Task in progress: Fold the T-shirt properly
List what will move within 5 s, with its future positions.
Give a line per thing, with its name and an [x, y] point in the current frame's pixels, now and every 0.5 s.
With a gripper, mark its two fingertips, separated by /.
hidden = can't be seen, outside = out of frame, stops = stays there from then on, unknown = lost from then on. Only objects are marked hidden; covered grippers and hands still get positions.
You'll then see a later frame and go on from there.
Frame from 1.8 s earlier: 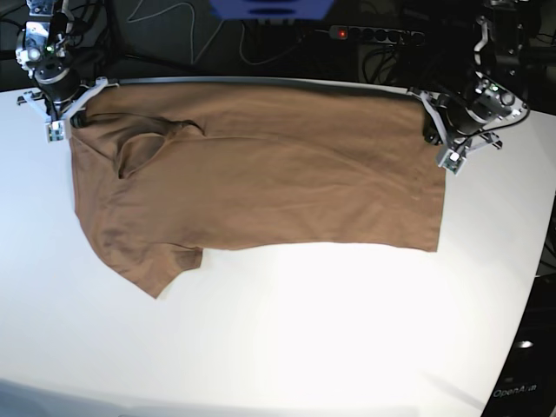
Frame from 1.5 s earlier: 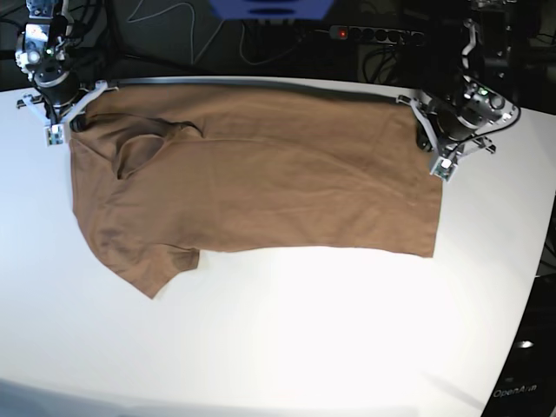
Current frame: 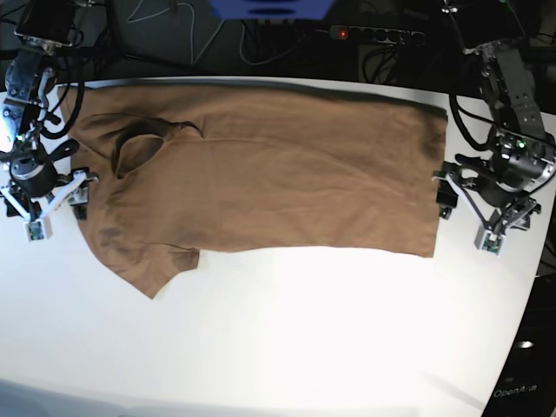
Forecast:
robot's left gripper: [489, 223]/[448, 210] [492, 228]/[451, 216] [492, 227]/[452, 214] [492, 223]/[452, 210] [492, 223]/[452, 210] [495, 214]/[454, 200] [497, 222]/[455, 208] [497, 222]/[455, 207] [497, 222]/[455, 207] [496, 221]/[455, 207] [461, 215]/[454, 212]
robot's right gripper: [82, 217]/[46, 220] [94, 240]/[61, 252] [122, 248]/[92, 262] [129, 274]/[100, 285] [154, 279]/[125, 291] [160, 274]/[132, 281] [151, 287]/[122, 294] [151, 282]/[123, 290] [154, 272]/[130, 279] [144, 274]/[141, 274] [143, 274]/[142, 274]

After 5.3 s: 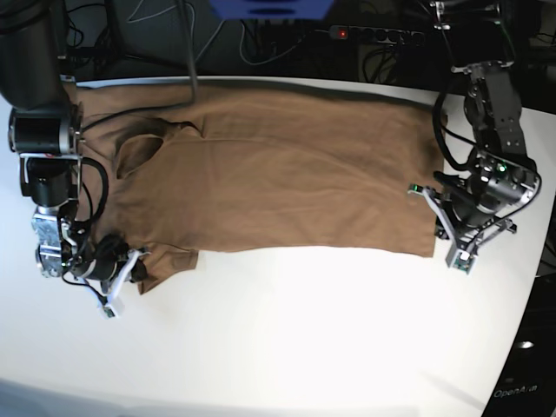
brown T-shirt: [248, 176] [248, 176] [247, 176] [245, 176] [245, 176] [245, 176] [242, 177] [239, 176] [236, 174] [232, 168] [229, 157]
robot's left gripper: [444, 230]/[441, 229] [452, 238]/[423, 229] [446, 251]/[419, 249] [442, 253]/[415, 252] [437, 254]/[418, 253] [427, 252]/[425, 252] [427, 265]/[425, 265] [426, 257]/[424, 257] [428, 251]/[426, 250] [430, 241]/[428, 241] [423, 226]/[421, 226]
robot's right gripper: [143, 273]/[142, 274] [143, 273]/[142, 274] [142, 273]/[140, 274] [136, 272]/[134, 272] [137, 272]/[135, 272] [137, 272]/[135, 273] [131, 273]/[129, 273] [120, 263]/[118, 264] [111, 254]/[109, 255] [83, 244]/[81, 245] [76, 220]/[75, 221]

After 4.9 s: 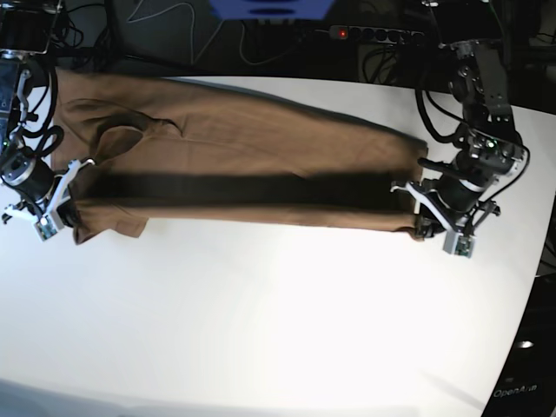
brown T-shirt: [229, 158] [227, 149] [225, 145] [222, 142] [221, 138] stops
robot's left gripper: [424, 230]/[422, 230] [422, 224]/[420, 223] [421, 214]/[419, 213] [421, 213]/[419, 213] [421, 213]/[419, 213] [422, 213]/[419, 213] [422, 215]/[419, 214] [422, 214]/[419, 214] [420, 193]/[417, 192] [421, 176]/[418, 176] [432, 184]/[408, 178]
robot's right gripper: [77, 223]/[75, 225] [81, 199]/[79, 201] [74, 178]/[72, 180] [78, 161]/[76, 163] [65, 146]/[63, 147] [80, 131]/[77, 132] [86, 116]/[84, 117] [88, 113]/[86, 114] [88, 116]/[86, 117] stops

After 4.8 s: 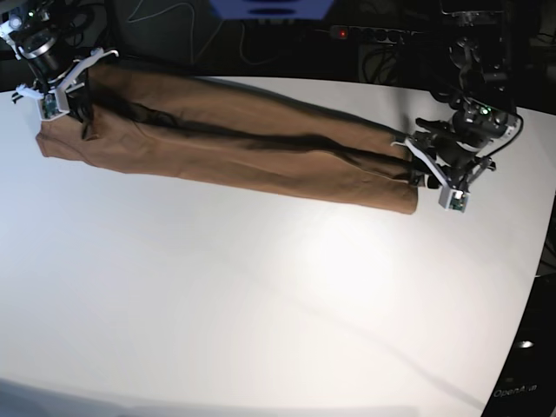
robot's left gripper: [428, 183]/[412, 178] [430, 186]/[406, 179] [404, 198]/[380, 191] [402, 182]/[379, 173] [427, 204]/[402, 196] [392, 189]/[388, 188] [392, 186]/[389, 185] [391, 182]/[389, 181] [394, 183]/[392, 182] [401, 182]/[399, 181] [400, 181]/[398, 180]
robot's right gripper: [87, 119]/[85, 120] [87, 119]/[85, 120] [86, 116]/[84, 116] [86, 116]/[84, 116] [87, 115]/[85, 116] [86, 114]/[84, 115] [85, 113]/[83, 114] [90, 111]/[76, 116] [69, 111]/[46, 118] [36, 134]/[35, 134] [72, 115]/[71, 115]

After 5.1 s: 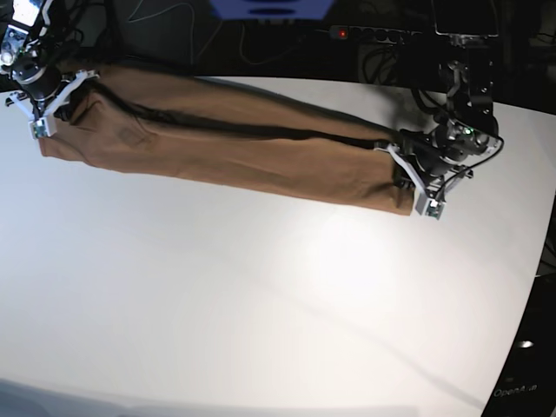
brown T-shirt: [222, 136] [226, 156] stops
robot's left gripper: [401, 181]/[399, 180] [398, 173]/[396, 172] [400, 168]/[397, 168] [408, 174]/[406, 173] [406, 167]/[404, 166] stops
robot's right gripper: [71, 117]/[70, 117] [72, 157]/[72, 157] [76, 170]/[75, 170] [75, 169]/[74, 169] [62, 178]/[61, 178] [76, 178]/[75, 178] [90, 120]/[89, 121] [73, 149]/[72, 150] [64, 199]/[63, 200] [92, 185]/[91, 185] [105, 195]/[104, 195]

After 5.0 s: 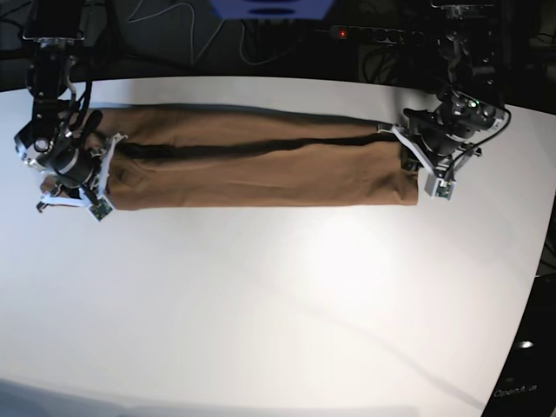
robot's right gripper: [105, 195]/[104, 195] [121, 180]/[121, 181] [122, 154]/[121, 155] [118, 120]/[117, 121] [95, 155]/[88, 161] [94, 169]/[81, 181] [93, 174]/[79, 185] [94, 166]/[80, 177] [80, 162]/[66, 172] [85, 154]/[70, 165] [101, 147]/[87, 158]

